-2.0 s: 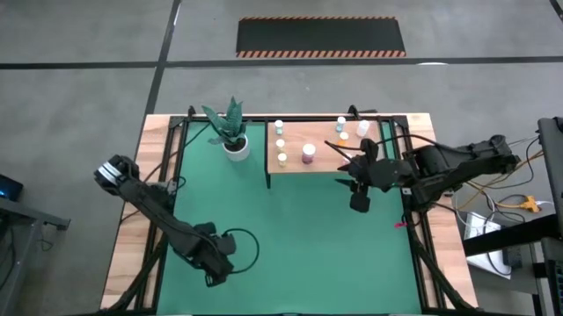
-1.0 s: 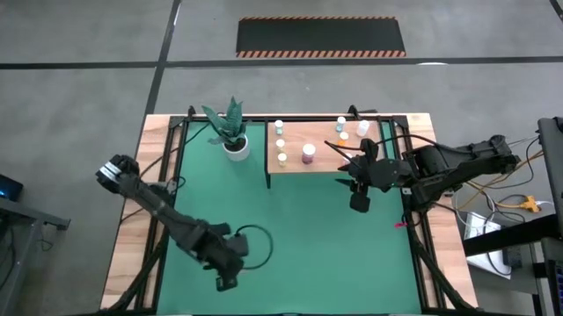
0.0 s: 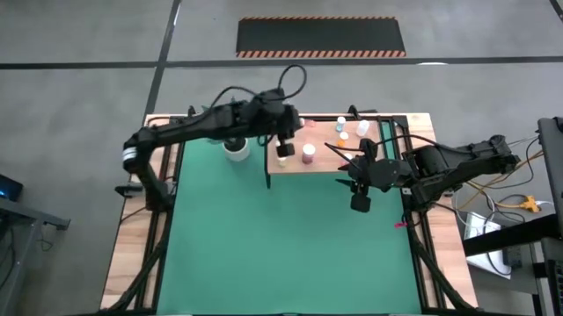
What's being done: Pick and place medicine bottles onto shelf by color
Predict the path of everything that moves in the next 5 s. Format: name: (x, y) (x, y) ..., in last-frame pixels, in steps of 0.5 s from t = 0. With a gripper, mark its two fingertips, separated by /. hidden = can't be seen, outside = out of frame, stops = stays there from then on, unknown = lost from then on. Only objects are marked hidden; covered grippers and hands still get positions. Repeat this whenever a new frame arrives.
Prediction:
pink bottle with white cap: (307, 123) hidden (297, 143) (297, 143) (295, 144) (293, 145) (292, 146) hidden hidden hidden hidden
robot's left gripper: (302, 120)/(302, 125) (302, 130)/(302, 135) (302, 131)/(302, 136) (301, 131)/(302, 139) (303, 128)/(303, 137) (286, 160)/(285, 170) (264, 154)/(265, 165) (257, 152)/(258, 163) stops
robot's right gripper: (336, 180)/(338, 171) (336, 180)/(338, 171) (336, 180)/(338, 171) (336, 180)/(338, 171) (336, 180)/(338, 170) (307, 160)/(309, 152) (293, 138)/(294, 125) (290, 144)/(290, 132) (291, 148)/(292, 137) stops

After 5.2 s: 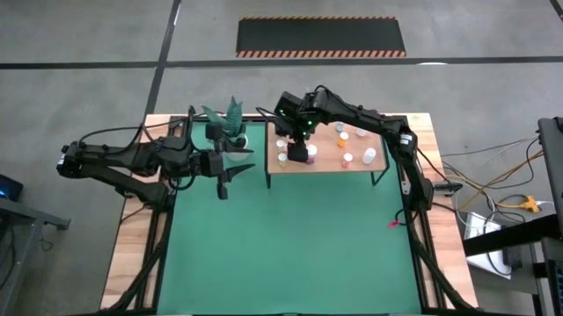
pink bottle with white cap: hidden hidden (291, 145) (289, 144) (289, 136) (289, 128) (283, 139) (276, 154) (277, 156) stops
robot's left gripper: (253, 151)/(254, 162) (253, 151)/(254, 162) (253, 151)/(254, 162) (253, 151)/(254, 162) (254, 156)/(255, 166) (262, 166)/(262, 177) (262, 168)/(263, 179) (268, 168)/(269, 182) (272, 160)/(275, 178) (274, 155)/(278, 172) (273, 152)/(277, 169)
robot's right gripper: (290, 150)/(291, 139) (291, 147)/(293, 136) (292, 152)/(293, 141) (293, 148)/(293, 144) (291, 132)/(292, 128) (297, 127)/(298, 124) (276, 153)/(276, 149) (273, 157)/(273, 153) (276, 161)/(276, 157) (276, 162)/(276, 158) (276, 166)/(276, 161)

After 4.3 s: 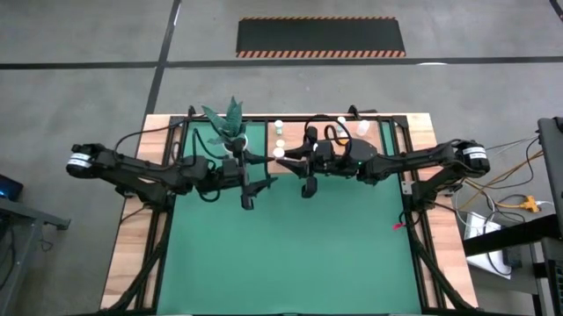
pink bottle with white cap: (279, 155) (278, 159) (278, 162) (277, 164) (278, 166) (279, 168) (282, 167) (286, 165) (302, 138) (311, 126) (311, 130)
robot's left gripper: (277, 159)/(279, 176) (273, 153)/(278, 169) (282, 159)/(285, 175) (281, 164)/(283, 169) (280, 170)/(281, 175) (279, 169)/(281, 175) (279, 168)/(280, 175) (275, 163)/(277, 175) (264, 159)/(266, 172) stops
robot's right gripper: (276, 163)/(276, 158) (276, 167)/(276, 162) (276, 165)/(276, 160) (276, 165)/(276, 160) (278, 172)/(279, 158) (275, 171)/(276, 159) (275, 168)/(276, 162) (279, 167)/(280, 161) (299, 130)/(301, 125) (308, 126)/(311, 122) (308, 130)/(311, 125)

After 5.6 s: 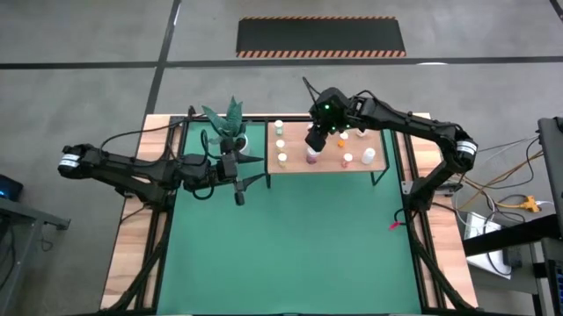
robot's left gripper: (263, 159)/(266, 172) (238, 196)/(237, 209) (230, 188)/(230, 201) (226, 184)/(226, 191) (216, 182)/(216, 187) (214, 182)/(215, 187) (215, 183)/(215, 187) (217, 184)/(217, 188) (219, 186)/(219, 191) stops
robot's right gripper: (308, 129)/(312, 124) (321, 174)/(321, 167) (328, 196)/(328, 192) (333, 180)/(333, 179) (348, 177)/(348, 176) (362, 171)/(362, 169) (362, 176)/(362, 174) (353, 180)/(353, 179) stops

